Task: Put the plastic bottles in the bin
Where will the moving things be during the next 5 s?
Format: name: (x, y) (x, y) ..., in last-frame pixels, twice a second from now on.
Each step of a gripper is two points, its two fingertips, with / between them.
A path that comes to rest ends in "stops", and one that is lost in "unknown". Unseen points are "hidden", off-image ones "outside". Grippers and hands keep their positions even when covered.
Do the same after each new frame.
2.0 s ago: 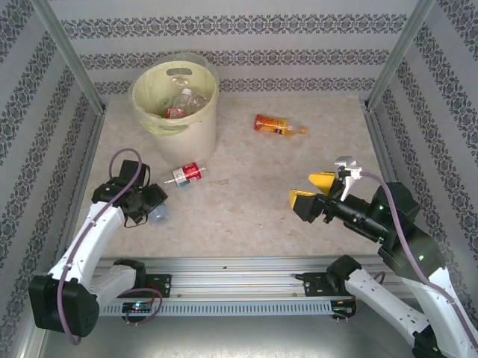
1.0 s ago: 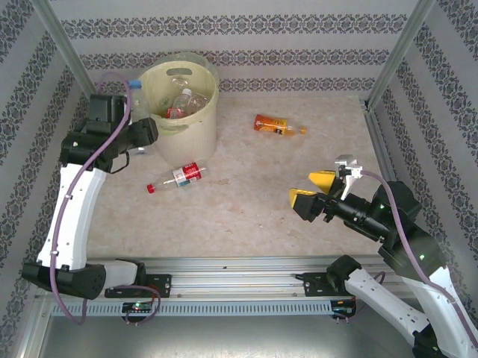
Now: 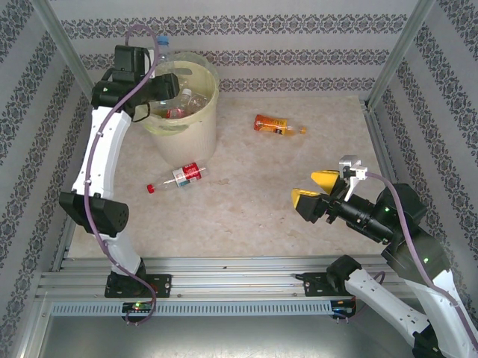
clear bottle with blue cap: (164, 74) (169, 87) (161, 100) (155, 105) stops
clear bottle with red cap and label: (179, 177) (179, 177) (179, 177) (179, 177) (179, 177) (179, 177) (179, 177) (179, 177) (180, 178) (182, 183) (193, 190)
robot's left gripper: (153, 87)/(173, 85) (158, 93)/(178, 88) (149, 97)/(176, 87) (137, 93)/(167, 86) (149, 141)/(176, 142) (160, 164)/(184, 172) (164, 165)/(186, 180) (170, 170)/(188, 188) (173, 168)/(189, 187) (179, 175)/(194, 193) (191, 187)/(201, 198)

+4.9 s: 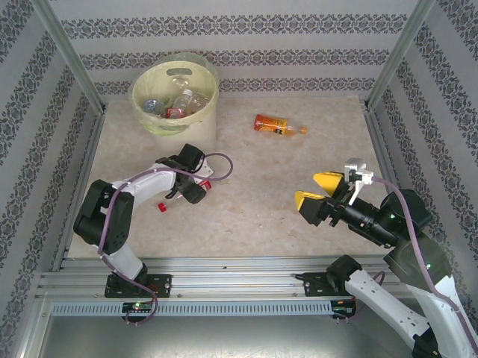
clear bottle with red cap and label: (189, 192) (209, 180) (224, 142) (210, 91) (177, 63) (174, 77) (172, 89) stops
robot's left gripper: (188, 185)/(198, 196) (208, 183)/(217, 192) (221, 141)/(232, 148) (211, 88)/(226, 92) (161, 54)/(178, 51) (164, 74)/(180, 69) (157, 82)/(182, 72) (149, 78)/(177, 71) (203, 122)/(228, 136) (216, 152)/(238, 169) (221, 152)/(242, 169)
robot's right gripper: (296, 192)/(312, 177) (295, 191)/(312, 176) (292, 187)/(308, 172) (292, 186)/(309, 170) (290, 184)/(307, 169) (290, 183)/(307, 168) (289, 183)/(306, 168) (283, 178)/(302, 167) (277, 164)/(302, 158) (291, 143)/(314, 149) (304, 128)/(316, 146)

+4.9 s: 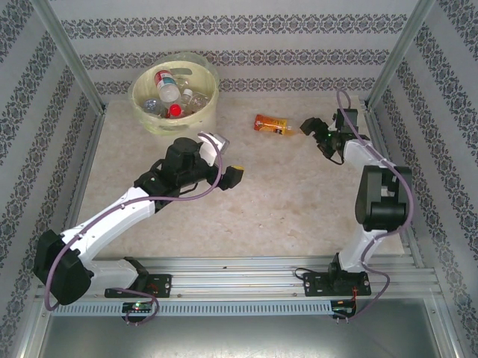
bottle with orange label: (279, 125) (279, 125) (279, 125) (279, 125) (279, 126) (281, 128) (284, 141) (283, 164) (274, 186) (264, 197) (263, 196)
robot's left gripper: (221, 151)/(242, 169) (222, 154)/(243, 170) (224, 156)/(244, 172) (224, 156)/(244, 173) (225, 157)/(245, 174) (225, 157)/(246, 174) (229, 162)/(248, 180) (233, 164)/(249, 184) (252, 182)/(263, 204) (261, 193)/(269, 209) (264, 195)/(269, 203)
robot's right gripper: (303, 129)/(317, 145) (304, 125)/(308, 142) (302, 124)/(302, 139) (302, 124)/(302, 136) (302, 124)/(301, 133) (304, 124)/(303, 131) (312, 135)/(312, 141) (309, 145)/(312, 150) (291, 159)/(296, 162) (281, 167)/(285, 169) (281, 166)/(286, 169)

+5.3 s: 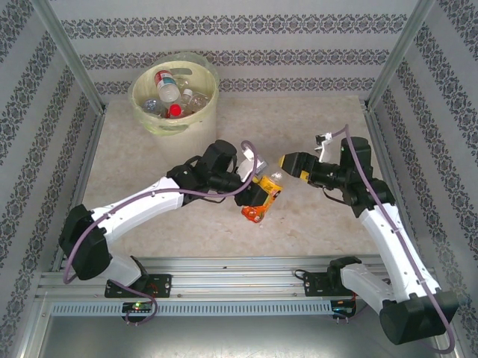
bottle with orange label: (264, 194) (239, 147) (196, 92) (177, 76) (180, 83) (183, 88) stops
robot's left gripper: (266, 190)/(270, 197) (240, 154)/(248, 159) (181, 90)/(194, 91) (173, 75)/(185, 73) (169, 85)/(187, 83) (159, 82)/(182, 80) (168, 80)/(182, 80) (168, 80)/(181, 81) (165, 76)/(181, 76) (150, 79)/(181, 81) (151, 138)/(180, 145)
robot's right gripper: (279, 162)/(292, 169) (296, 159)/(310, 155) (299, 153)/(313, 148) (299, 157)/(315, 152) (299, 157)/(316, 152) (299, 157)/(316, 152) (299, 156)/(316, 152) (298, 157)/(315, 153) (298, 157)/(315, 153) (299, 160)/(316, 156) (305, 161)/(329, 161)

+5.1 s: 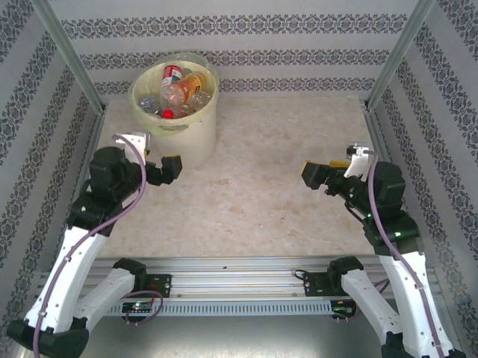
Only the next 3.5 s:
robot's left gripper: (151, 149)/(179, 155) (147, 172)/(174, 172) (140, 176)/(168, 174) (133, 174)/(162, 172) (138, 168)/(165, 167) (140, 178)/(166, 179) (139, 163)/(165, 163) (142, 165)/(168, 166)
robot's right gripper: (305, 163)/(329, 163) (304, 168)/(330, 171) (315, 167)/(342, 171) (311, 163)/(337, 165) (312, 163)/(337, 165) (312, 163)/(337, 165) (311, 163)/(337, 165) (308, 163)/(333, 163)

